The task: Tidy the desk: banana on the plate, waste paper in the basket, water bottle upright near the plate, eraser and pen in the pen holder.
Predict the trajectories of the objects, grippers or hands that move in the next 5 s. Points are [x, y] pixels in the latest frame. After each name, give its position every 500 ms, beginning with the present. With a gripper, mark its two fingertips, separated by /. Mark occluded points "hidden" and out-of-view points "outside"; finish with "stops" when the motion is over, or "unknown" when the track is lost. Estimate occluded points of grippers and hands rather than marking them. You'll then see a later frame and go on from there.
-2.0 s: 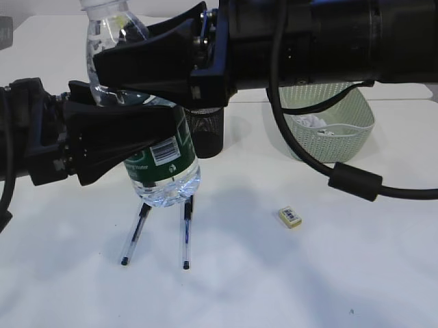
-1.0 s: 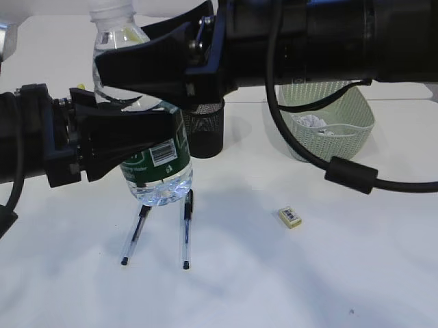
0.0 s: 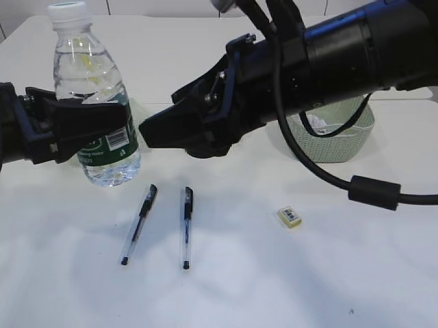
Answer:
clear water bottle with green label: [94, 97] [74, 101] [53, 104] [37, 106] [32, 95] [48, 110] [59, 135] [66, 149] [72, 155] [77, 161] [77, 163]
robot's left gripper: [107, 106]/[121, 114] [83, 107]/[97, 115] [68, 115]/[82, 124] [44, 112]/[59, 120] [37, 103]/[53, 108] [56, 111]/[71, 121] [66, 139]/[81, 150] [80, 161]/[95, 172] [83, 170]/[98, 179] [81, 165]/[97, 173] [81, 166]/[100, 176]
robot's right gripper: [150, 133]/[176, 107] [234, 185]/[259, 161] [325, 207]/[352, 179] [402, 179]/outside [414, 177]/outside stops

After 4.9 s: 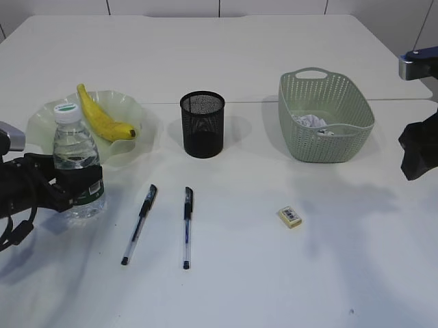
robot's left gripper: [80, 165]/[99, 174] [78, 164]/[102, 177] [72, 139]/[97, 155] [70, 130]/[95, 146] [59, 109]/[86, 125] [35, 79]/[66, 91] outside/[15, 61] outside outside outside outside
robot's right gripper: [414, 175]/outside [414, 175]/outside [414, 175]/outside [414, 175]/outside [414, 175]/outside [419, 178]/outside [419, 178]/outside [418, 178]/outside [409, 178]/outside [382, 167]/[419, 159] [311, 156]/[343, 144]

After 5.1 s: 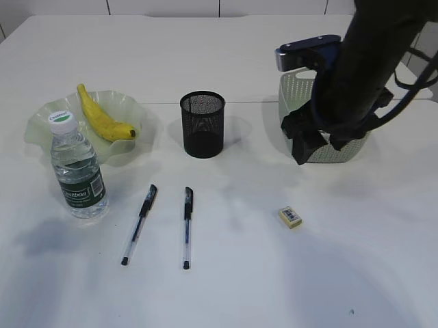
small yellow eraser: [290, 217] [290, 217] [290, 217] [290, 217] [290, 217] [290, 217] [290, 217] [291, 218] [291, 215] [287, 205] [240, 130]
robot's right gripper: [301, 158]/[332, 146] [286, 196]/[315, 184] [280, 211]/[308, 200] [272, 219]/[299, 206] [272, 218]/[299, 206] [271, 217]/[298, 205] [271, 222]/[298, 210] [274, 227]/[300, 214] [282, 225]/[296, 219] [280, 212]/[290, 207] [234, 134]/[245, 132]

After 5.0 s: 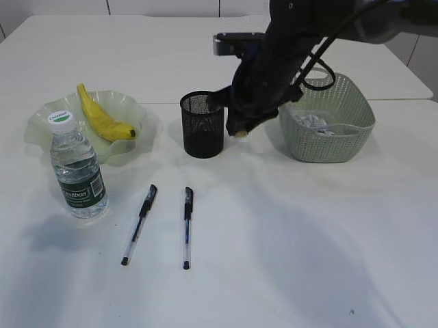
small yellow eraser: [240, 130] [219, 84] [210, 91] [207, 104] [210, 141] [210, 141] [211, 141] [211, 141] hidden hidden hidden
robot's right gripper: [234, 134]/[245, 132] [213, 82]/[224, 82] [204, 90]/[214, 90] [201, 93]/[213, 92] [197, 90]/[216, 89] [208, 87]/[228, 85] [216, 80]/[236, 78] [210, 126]/[231, 123] [185, 198]/[208, 190] [185, 218]/[209, 212] [185, 224]/[209, 219]

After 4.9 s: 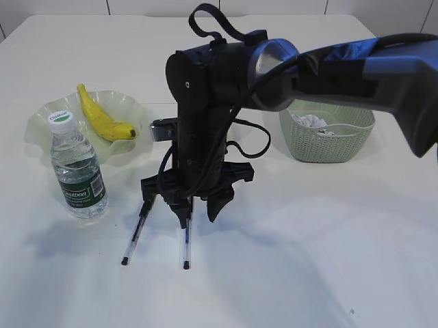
clear pen with black cap: [188, 228] [188, 228] [188, 228] [188, 228] [188, 228] [188, 228] [188, 228] [187, 227] [188, 225] [189, 218] [203, 217]
robot's right gripper: [184, 220]/[208, 215] [178, 217]/[202, 214] [174, 220]/[197, 217] [172, 214]/[194, 211] [173, 217]/[195, 214] [173, 217]/[196, 214] [178, 216]/[192, 214] [184, 215]/[187, 214] [184, 215]/[187, 214] [183, 206]/[186, 205] [188, 195]/[191, 194]

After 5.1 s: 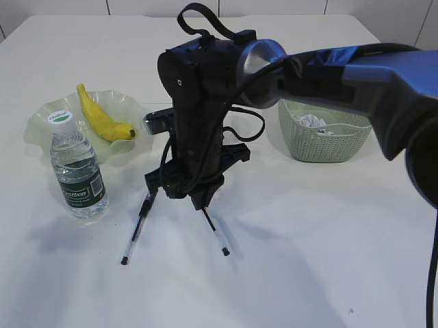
clear pen with black cap: [207, 217] [254, 232] [262, 173] [245, 121] [224, 77] [209, 50] [198, 55] [206, 58] [208, 68] [208, 77] [207, 81]
robot's right gripper: [198, 201]/[200, 201] [244, 220]/[246, 219] [273, 171]/[275, 171] [241, 107]/[243, 107] [216, 67]/[218, 66] [211, 40]/[213, 40] [199, 49]/[200, 49] [210, 52]/[211, 52] [213, 60]/[214, 60] [211, 74]/[213, 73] [210, 74]/[212, 73]

